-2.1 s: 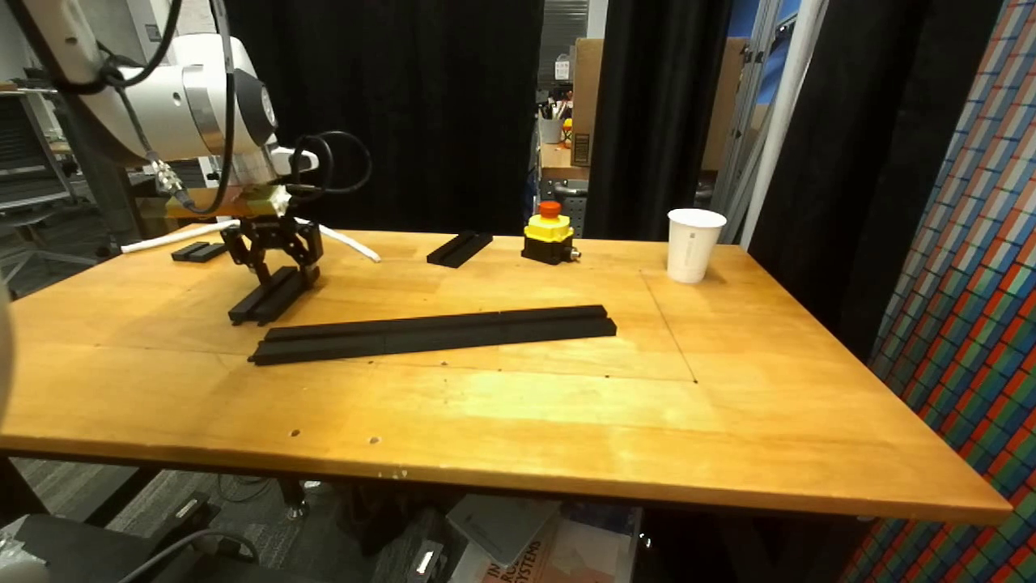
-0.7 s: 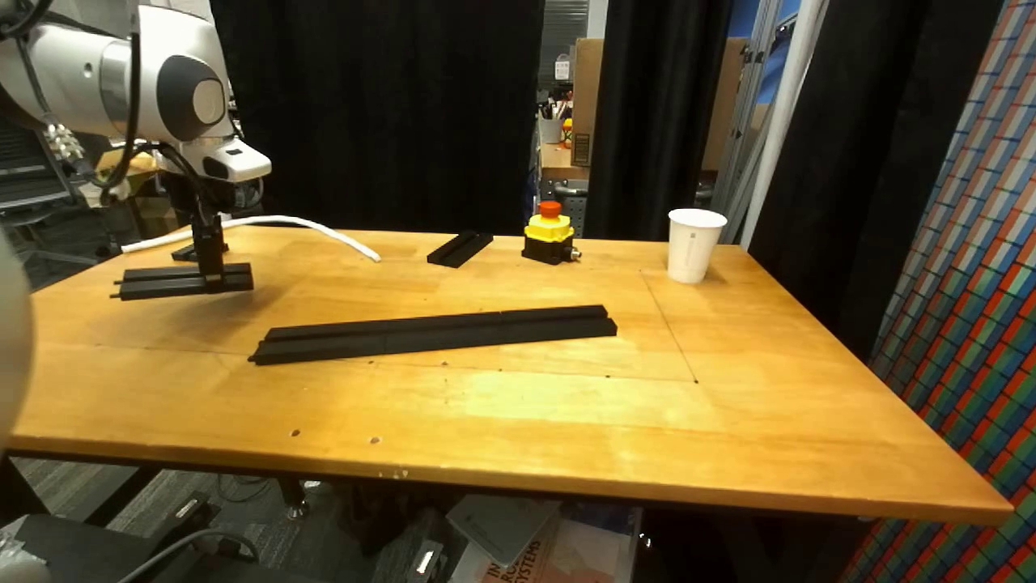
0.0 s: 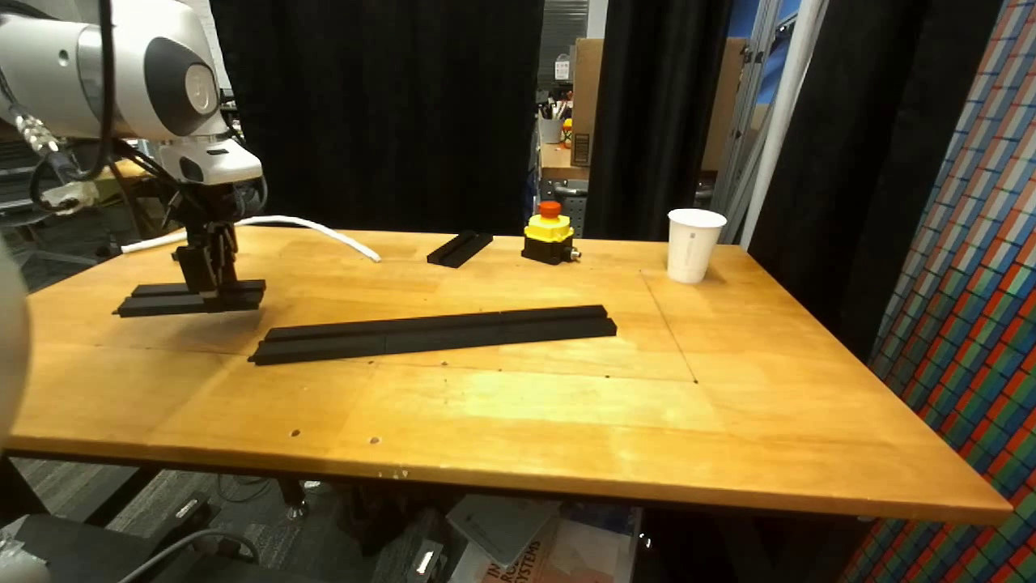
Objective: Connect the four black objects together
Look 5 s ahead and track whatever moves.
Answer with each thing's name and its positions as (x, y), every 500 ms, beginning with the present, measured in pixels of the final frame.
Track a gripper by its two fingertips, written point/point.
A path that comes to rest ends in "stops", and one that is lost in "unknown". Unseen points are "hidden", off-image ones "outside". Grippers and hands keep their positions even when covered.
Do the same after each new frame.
short black track piece: (191, 298) (156, 296) (130, 312) (132, 332) (155, 346) (179, 349) (193, 344) (203, 340) stops
gripper: (220, 309)/(230, 288) (184, 311)/(201, 288) (151, 329)/(176, 304) (154, 351)/(180, 326) (180, 364)/(202, 338) (209, 362)/(225, 337) (222, 355)/(236, 329) (229, 354)/(242, 326) stops

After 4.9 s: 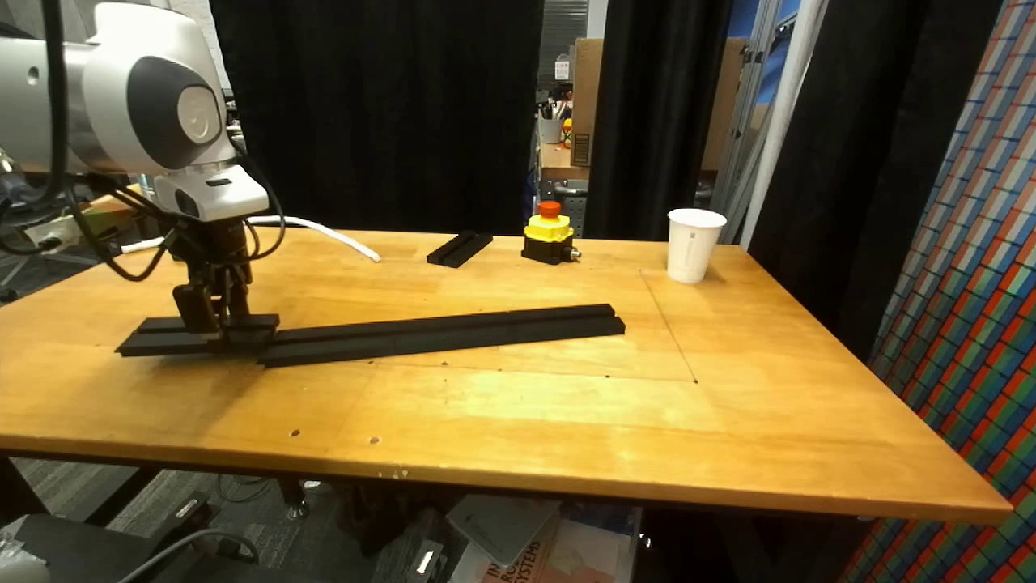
short black track piece: (201, 335) (193, 337) (193, 341) (196, 344) (200, 348) (205, 351) (213, 351) (219, 354) stops
long black track piece: (447, 334) (447, 334) (447, 334) (449, 334) (453, 334) (457, 334) (464, 332) stops
gripper: (225, 350)/(241, 322) (217, 354)/(235, 326) (215, 358)/(234, 330) (221, 363)/(240, 335) (227, 364)/(245, 336) (233, 366)/(246, 339) (243, 366)/(253, 339) (248, 366)/(260, 336) (248, 365)/(263, 329) (246, 364)/(265, 327) (244, 357)/(268, 319)

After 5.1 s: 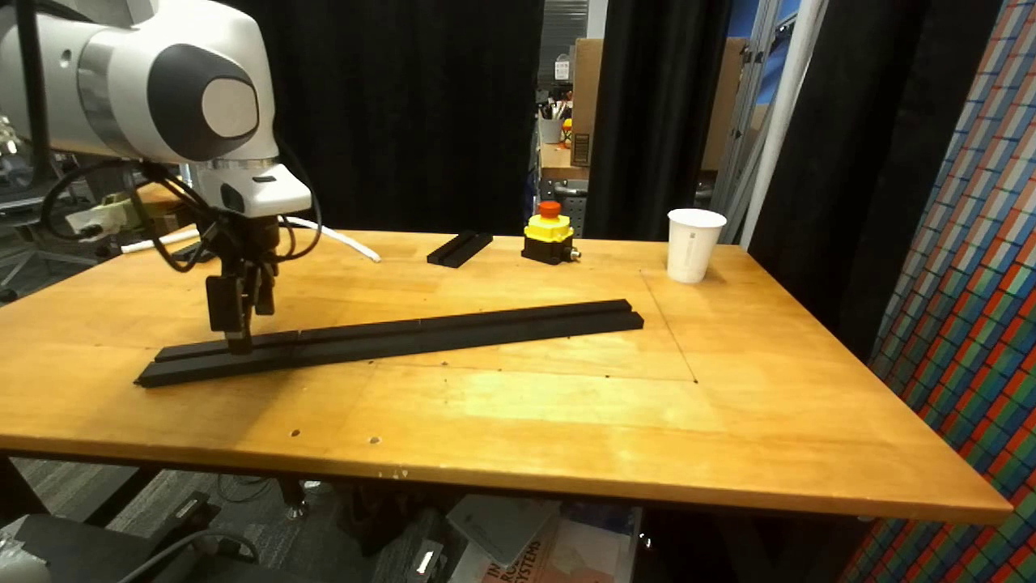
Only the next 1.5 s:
gripper: (245, 352)/(265, 315) (306, 286)/(288, 265) (385, 202)/(316, 194) (412, 178)/(308, 192)

